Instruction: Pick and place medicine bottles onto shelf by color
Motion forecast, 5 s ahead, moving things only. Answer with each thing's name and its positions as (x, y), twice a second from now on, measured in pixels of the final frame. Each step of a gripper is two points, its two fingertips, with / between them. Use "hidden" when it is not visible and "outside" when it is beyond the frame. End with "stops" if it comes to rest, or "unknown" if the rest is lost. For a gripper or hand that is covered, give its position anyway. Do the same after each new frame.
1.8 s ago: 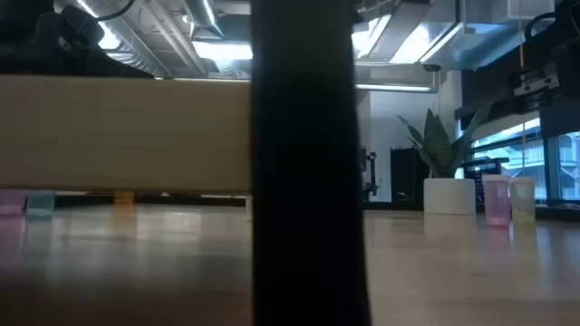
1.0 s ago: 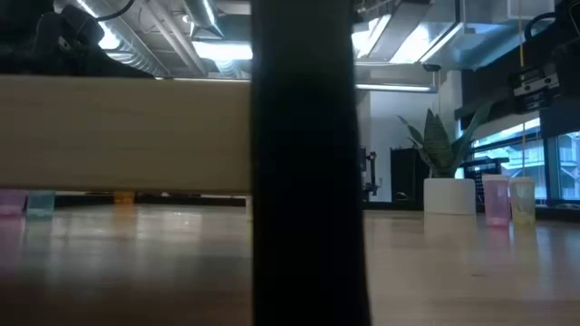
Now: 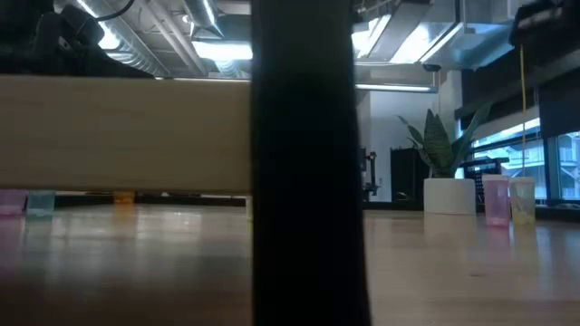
robot's left gripper: (157, 84)/(156, 82) (157, 84)/(156, 82) (157, 84)/(156, 82) (151, 19)/(150, 17) (183, 19)/(182, 17) (160, 59)/(159, 57) (161, 58)/(160, 56) (168, 52)/(168, 50) (173, 51)/(173, 49) (179, 57)/(181, 49) (205, 77)/(206, 58)
robot's right gripper: outside outside outside (481, 8)/(479, 10) (481, 7)/(479, 9) (481, 8)/(479, 10) (464, 10)/(463, 11) stops

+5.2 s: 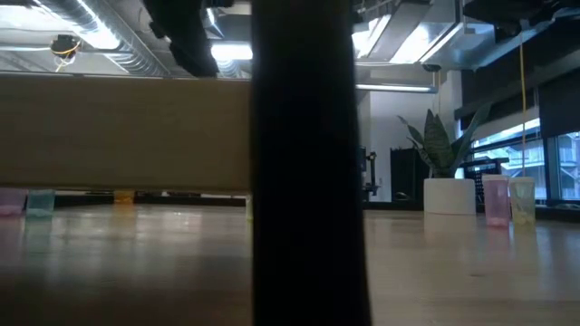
yellow translucent medicine bottle: (256, 199) (256, 199) (256, 199) (256, 199) (256, 199) (256, 199) (256, 199) (256, 199) hidden hidden (153, 40)
robot's left gripper: (225, 95)/(223, 80) (248, 147)/(246, 146) (255, 159)/(255, 160) (257, 171)/(257, 176) (261, 188)/(261, 197) (261, 189)/(261, 196) (262, 190)/(262, 194) (262, 191)/(262, 193) (255, 161)/(255, 161) (217, 97)/(220, 90) (172, 47)/(171, 30)

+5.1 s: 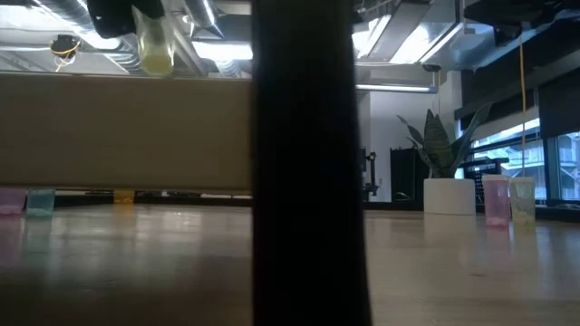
yellow translucent medicine bottle: (153, 40) (126, 6) hidden hidden hidden (15, 5) (10, 10) (28, 8) (52, 19) (55, 40) (53, 49)
robot's left gripper: (168, 43)/(167, 26) (147, 12)/outside outside outside outside outside outside outside (127, 6)/outside (128, 36)/outside (126, 62)/(87, 27)
robot's right gripper: (467, 12)/(466, 14) outside outside outside stops

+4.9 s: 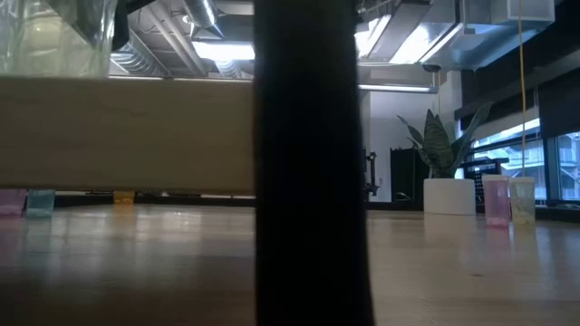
robot's left gripper: (127, 61)/(86, 27) (122, 85)/(63, 41) (140, 77)/outside (149, 43)/outside outside (191, 9)/outside (188, 68)/(188, 58) (148, 77)/(147, 74) (120, 72)/(119, 68) (57, 103)/(61, 101) (57, 127)/(62, 127)

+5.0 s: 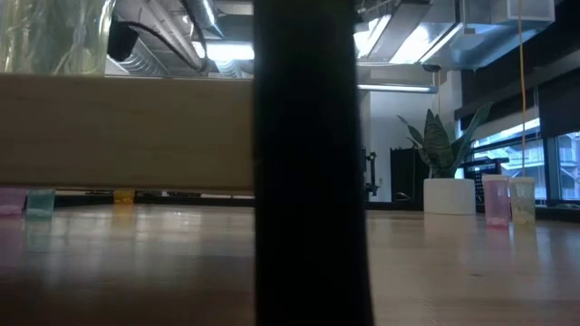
teal translucent medicine bottle: (41, 195) (41, 195) (41, 195) (41, 195) (41, 195) (41, 195) (41, 195) (41, 195) (41, 195) (41, 195) (51, 177)
robot's left gripper: (57, 127)/(62, 127) (63, 128)/(68, 126) (69, 131)/(74, 132) (44, 154)/(48, 160) (37, 157)/(40, 162) (55, 159)/(58, 163) (49, 177)/(54, 183) (52, 178)/(57, 184) (56, 179)/(61, 184) (56, 180)/(60, 183) (67, 167)/(68, 167)

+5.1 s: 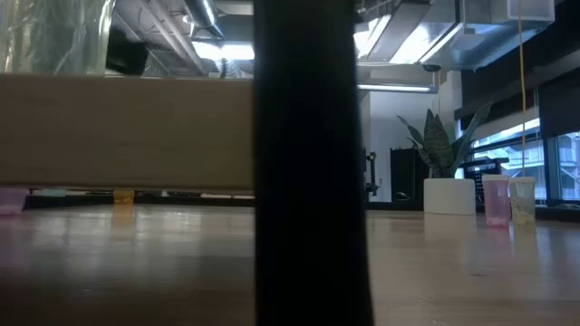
robot's left gripper: (80, 152)/(81, 151) (92, 77)/(85, 65) (21, 7)/outside outside outside outside outside outside outside outside outside

